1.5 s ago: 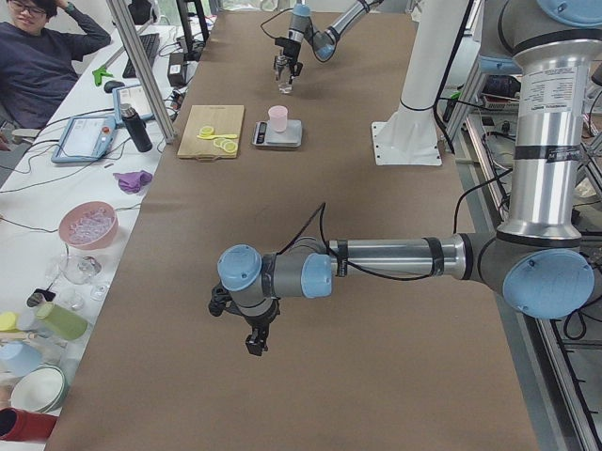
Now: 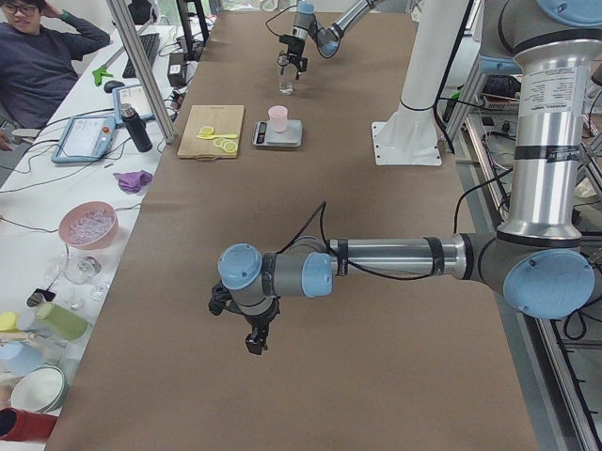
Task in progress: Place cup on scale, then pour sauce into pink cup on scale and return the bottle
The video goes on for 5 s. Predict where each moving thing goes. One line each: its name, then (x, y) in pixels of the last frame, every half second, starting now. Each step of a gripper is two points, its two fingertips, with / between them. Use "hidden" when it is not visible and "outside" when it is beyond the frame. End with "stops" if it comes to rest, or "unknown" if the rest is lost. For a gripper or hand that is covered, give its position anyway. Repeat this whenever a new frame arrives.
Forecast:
right gripper: (281, 74)/(296, 79) (281, 64)/(295, 69) (280, 54)/(293, 59) (283, 32)/(288, 38) (281, 21)/(283, 23) (282, 19)/(284, 20) (284, 19)/(285, 20) stops

